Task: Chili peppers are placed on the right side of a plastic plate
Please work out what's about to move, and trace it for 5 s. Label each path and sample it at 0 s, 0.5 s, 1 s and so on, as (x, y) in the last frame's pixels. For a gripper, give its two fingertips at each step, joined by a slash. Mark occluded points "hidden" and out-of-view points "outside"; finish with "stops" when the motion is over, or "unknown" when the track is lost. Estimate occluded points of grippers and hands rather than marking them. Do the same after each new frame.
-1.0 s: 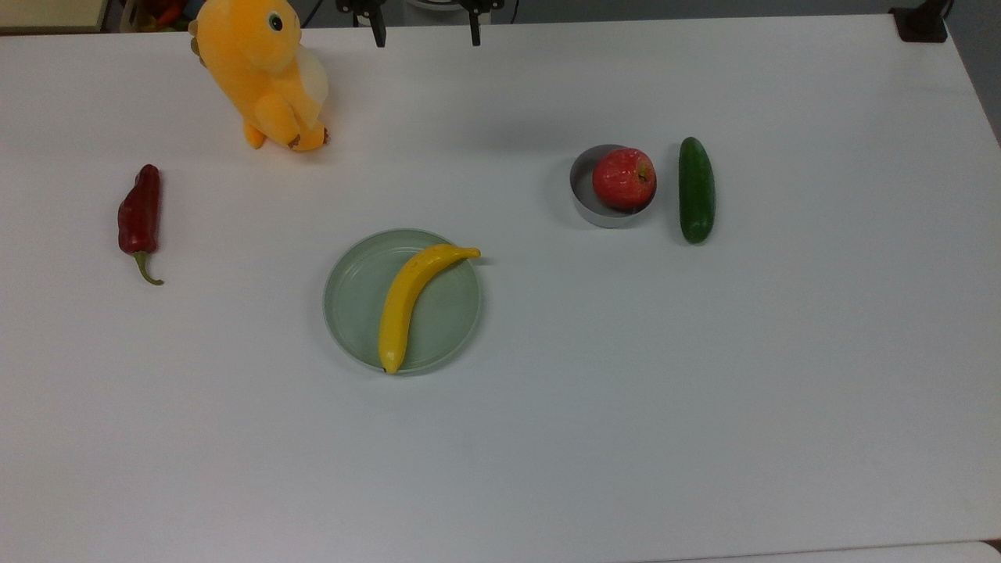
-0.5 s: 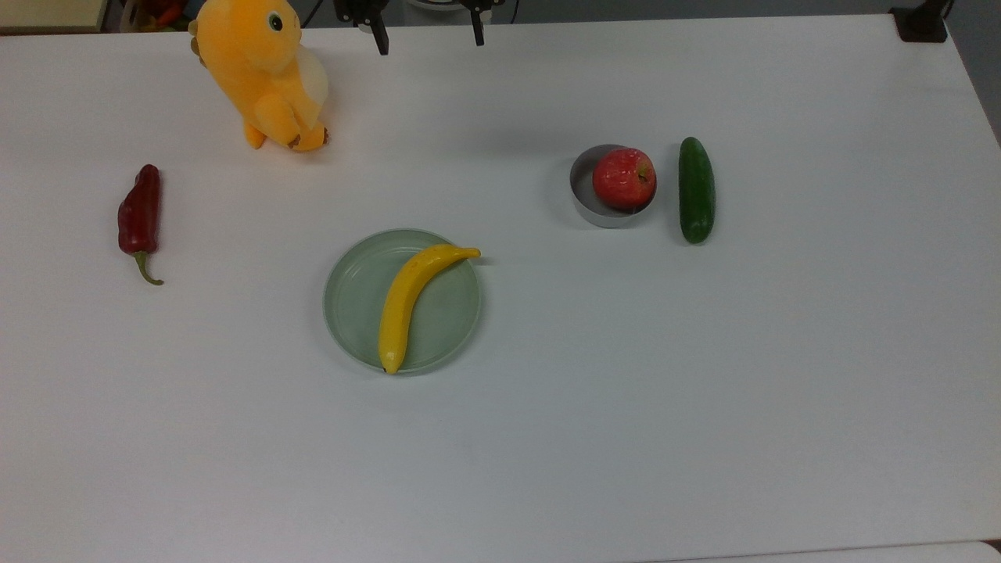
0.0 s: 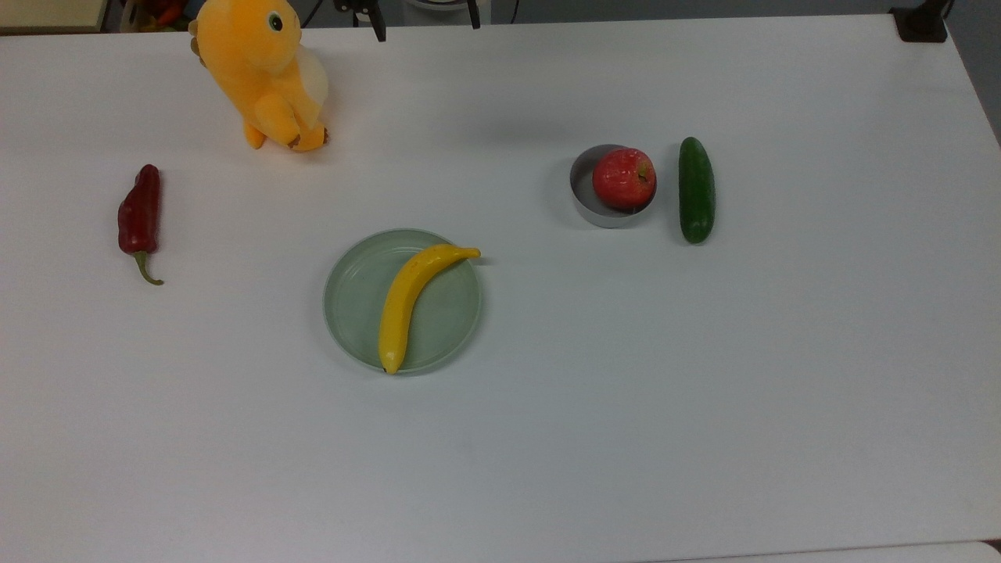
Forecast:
gripper: (385, 34)/(471, 22) (383, 31)/(468, 19) (380, 29)/(465, 20) (294, 1)/outside outside (50, 70)/(135, 88) (42, 104)/(123, 113) (50, 145)/(128, 151) (57, 192)/(132, 197) (74, 205)/(146, 209) (120, 221)/(170, 222)

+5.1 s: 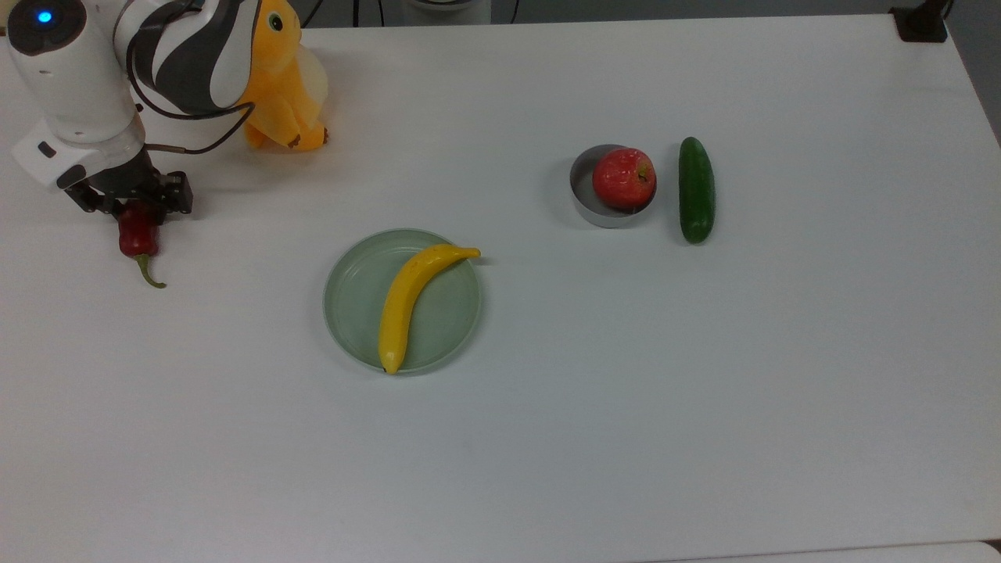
red chili pepper: (139, 222) (134, 221) (135, 222) (136, 225) (154, 237) (202, 269) (250, 303) (264, 313) (277, 327) stops
gripper: (126, 224)/(165, 224) (140, 225)/(152, 225) (142, 226)/(154, 226) (139, 230)/(152, 230) (170, 249)/(184, 249) (207, 281)/(222, 281) (261, 319)/(276, 319) (257, 318)/(292, 317) (256, 317)/(303, 315) (227, 291)/(300, 289) (258, 179)/(336, 168)

